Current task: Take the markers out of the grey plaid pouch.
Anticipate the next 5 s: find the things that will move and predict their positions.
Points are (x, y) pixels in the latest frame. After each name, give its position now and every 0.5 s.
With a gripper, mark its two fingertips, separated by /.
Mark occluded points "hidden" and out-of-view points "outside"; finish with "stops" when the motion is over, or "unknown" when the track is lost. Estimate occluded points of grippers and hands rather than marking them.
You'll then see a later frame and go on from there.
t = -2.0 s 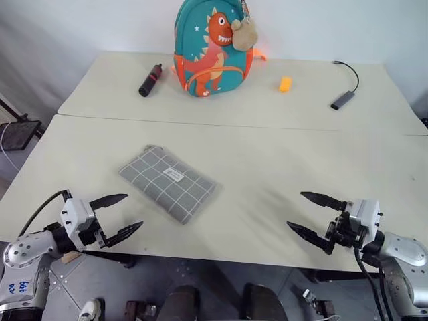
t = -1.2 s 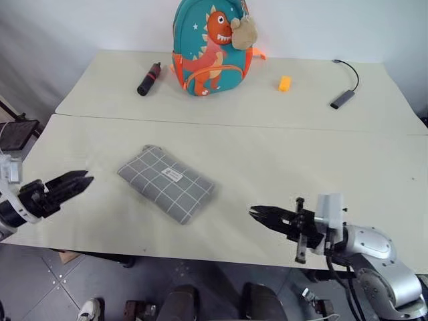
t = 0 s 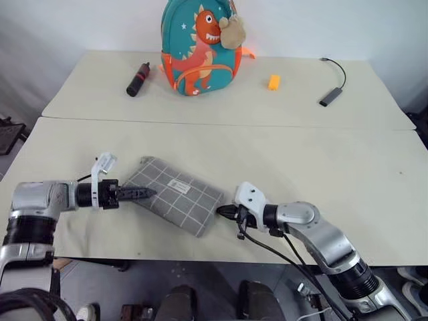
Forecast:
grey plaid pouch: (173, 195) (182, 199) (163, 207) (167, 209) (165, 209) (160, 210) (162, 209) (164, 209) (174, 213) (199, 169) (242, 178)
left gripper: (157, 193)/(151, 195) (185, 217)/(178, 218) (164, 217)/(158, 219) (167, 220)/(162, 221) (142, 225)/(136, 226) (130, 194)/(124, 199) (142, 196)/(136, 201) (144, 202)/(140, 204) (154, 209)/(149, 211) (180, 179)/(176, 177) (217, 186)/(213, 181)
right gripper: (215, 211)/(217, 209) (226, 197)/(227, 194) (241, 185)/(243, 183) (202, 209)/(203, 207) (204, 208)/(205, 206) (201, 209)/(202, 207) (203, 212)/(204, 210) (208, 215)/(209, 213) (224, 217)/(226, 211) (281, 199)/(284, 176) (293, 175)/(293, 160)

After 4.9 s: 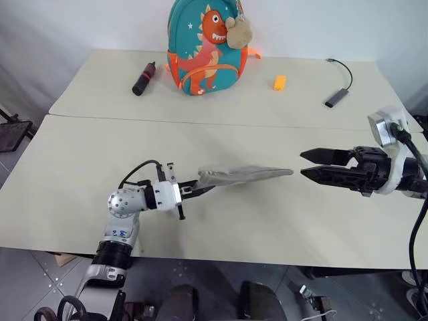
grey plaid pouch: (242, 177) (240, 183) (239, 189) (239, 193) (239, 193) (239, 192) (236, 183) (236, 176) (236, 171) (237, 166) (232, 166)
left gripper: (216, 185)/(213, 180) (220, 190)/(217, 187) (223, 193)/(220, 193) (223, 193)/(220, 193) (223, 193)/(219, 193) (222, 191)/(219, 191) (220, 186)/(218, 189) (218, 182)/(216, 187) (218, 182)/(215, 184) (218, 181)/(215, 181) (210, 177)/(207, 177)
right gripper: (300, 172)/(300, 154) (266, 189)/(267, 182) (232, 209)/(235, 210) (220, 222)/(226, 215) (213, 216)/(216, 216) (212, 210)/(214, 214) (216, 190)/(218, 190) (231, 164)/(232, 162) (248, 147)/(250, 144) (265, 130)/(268, 126) (307, 119)/(310, 115)

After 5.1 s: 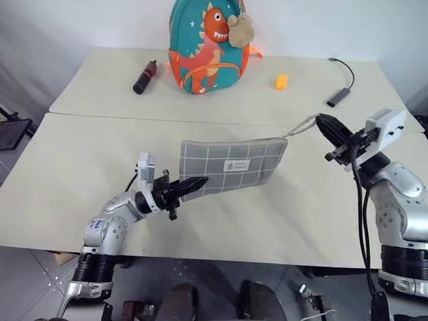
grey plaid pouch: (231, 167) (235, 172) (255, 181) (265, 197) (260, 197) (257, 198) (257, 200) (256, 203) (256, 201) (257, 200) (261, 198)
black marker with red cap: hidden hidden hidden hidden hidden hidden hidden hidden hidden (245, 205) (288, 200)
left gripper: (209, 178)/(205, 178) (211, 181)/(207, 181) (225, 191)/(221, 189) (233, 203)/(230, 201) (231, 204)/(228, 202) stops
right gripper: (316, 118)/(318, 114) (314, 140)/(321, 138) (358, 179)/(369, 170) (320, 152)/(322, 143) (270, 180)/(272, 176) (248, 195)/(250, 191) (246, 202)/(248, 196) (243, 209)/(245, 202) (243, 207)/(245, 203) (241, 205)/(241, 202) (280, 197)/(281, 195)

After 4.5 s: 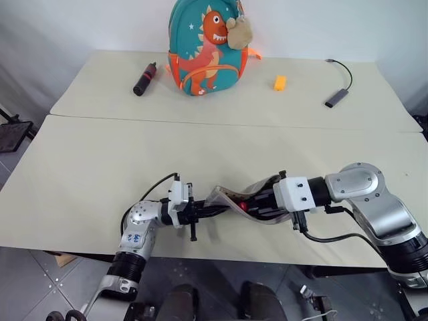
grey plaid pouch: (257, 200) (261, 198) (264, 196) (266, 195) (265, 195) (266, 197) (265, 198) (264, 199) (263, 201) (258, 201) (258, 201)
black marker with red cap: (245, 205) (288, 200) (331, 195) (361, 188) (352, 189) (350, 191) (348, 192) (344, 192) (344, 191) hidden hidden
right gripper: (241, 205)/(241, 202) (280, 197)/(281, 195) (319, 189)/(320, 187) (349, 178)/(352, 172) (351, 164)/(368, 138) (273, 208)/(270, 179) (249, 203)/(251, 197) (248, 206)/(250, 197) (249, 208)/(251, 199) (244, 209)/(246, 201) (241, 204)/(242, 201)

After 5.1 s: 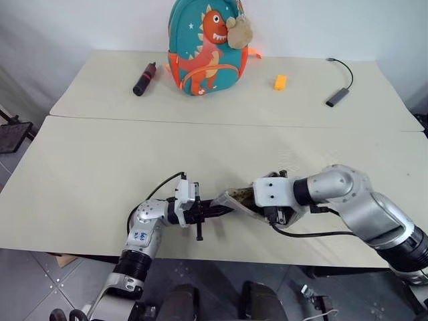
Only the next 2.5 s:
grey plaid pouch: (261, 200) (257, 197) (254, 194) (254, 193) (194, 188) (134, 182)
left gripper: (237, 207)/(233, 204) (232, 205)/(229, 203) (227, 204)/(224, 203) (224, 203)/(221, 202) (170, 198)/(167, 199) (116, 192)/(114, 196)
right gripper: (243, 203)/(244, 199) (268, 195)/(269, 192) (293, 188)/(295, 185) (314, 184)/(316, 182) (303, 208)/(309, 190) (291, 233)/(301, 198)

